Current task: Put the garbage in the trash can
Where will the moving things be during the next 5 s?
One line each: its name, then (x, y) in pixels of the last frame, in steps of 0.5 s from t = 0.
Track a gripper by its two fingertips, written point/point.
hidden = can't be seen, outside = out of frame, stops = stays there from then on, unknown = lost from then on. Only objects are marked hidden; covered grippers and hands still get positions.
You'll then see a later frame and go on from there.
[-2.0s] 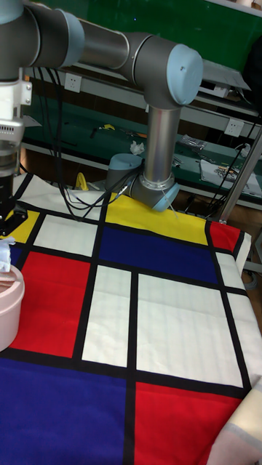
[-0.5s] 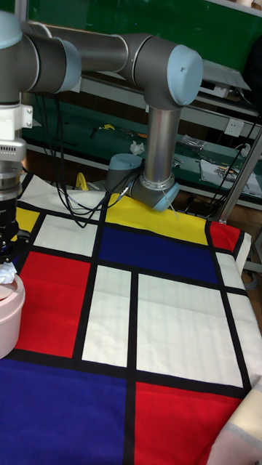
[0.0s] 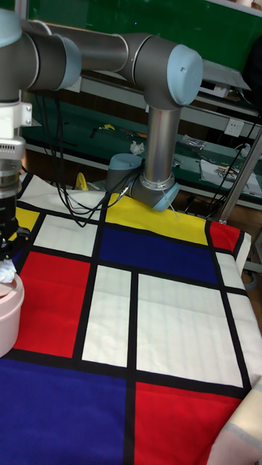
crumpled white paper: (5, 270) (4, 268) (4, 266) (3, 264) (3, 264) (2, 267) (2, 270) (1, 278) (0, 283) hidden hidden
pink trash can: (8, 311) (8, 310) (8, 310) (8, 309) (8, 309) (7, 308) (6, 308) (5, 307) (4, 306) stops
black two-finger gripper: (0, 274)/(0, 268) (0, 267)/(0, 263) (0, 261)/(0, 257) (0, 257)/(0, 253) (1, 260)/(0, 257) (0, 265)/(0, 262) (0, 270)/(0, 267) (0, 278)/(0, 275) (0, 279)/(0, 276) (0, 271)/(0, 267) (0, 264)/(0, 261)

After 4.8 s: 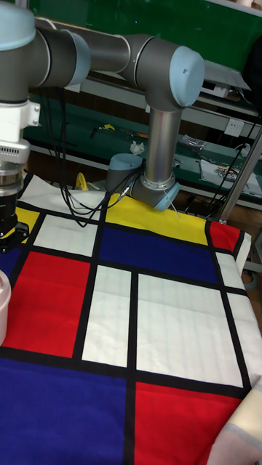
black two-finger gripper: (0, 266)/(0, 262) (0, 263)/(0, 259) (0, 260)/(0, 257) (0, 255)/(0, 251) (0, 250)/(0, 246) (1, 246)/(0, 241) (5, 244)/(0, 236) (10, 241)/(0, 232) (10, 242)/(0, 231) (6, 246)/(0, 234) (2, 250)/(0, 237)

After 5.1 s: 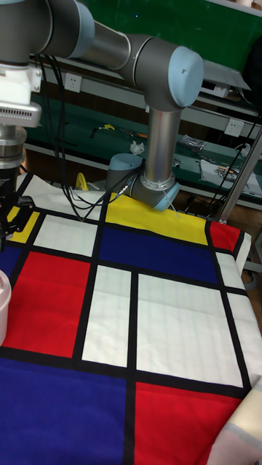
black two-finger gripper: (1, 251)/(0, 238) (0, 254)/(0, 240) (1, 263)/(0, 250) (2, 276)/(0, 266) (3, 290)/(0, 282) (3, 295)/(0, 288) (3, 297)/(0, 293) (3, 300)/(0, 297) (2, 299)/(0, 295) (1, 297)/(0, 292) (1, 292)/(0, 286)

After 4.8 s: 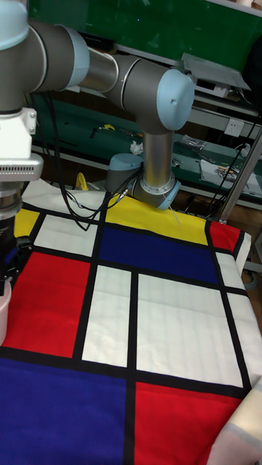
crumpled white paper: hidden hidden hidden hidden hidden hidden hidden hidden (19, 278) (15, 278) (9, 278)
pink trash can: (3, 305) (3, 305) (3, 305) (3, 305) (3, 305) (3, 304) (3, 303) (7, 308) (10, 313) (9, 312) (5, 307)
black two-finger gripper: (1, 295)/(0, 290) (0, 287)/(0, 279) outside outside outside outside outside outside outside outside outside

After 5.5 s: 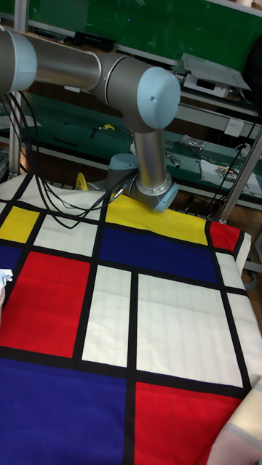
crumpled white paper: (3, 278) (4, 278) (5, 278) (6, 277) (7, 277) stops
pink trash can: (1, 302) (1, 303) (3, 301) (4, 299) (5, 299) (7, 299) stops

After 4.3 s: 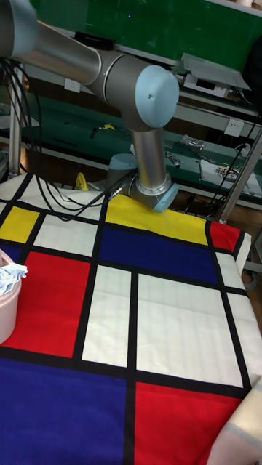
black two-finger gripper: outside outside (0, 251)/(0, 247) (2, 269)/(0, 266) (4, 282)/(0, 279) (3, 286)/(0, 283) (3, 291)/(0, 288) (2, 288)/(0, 285) (2, 283)/(0, 280) (2, 282)/(0, 279) (1, 287)/(0, 284)

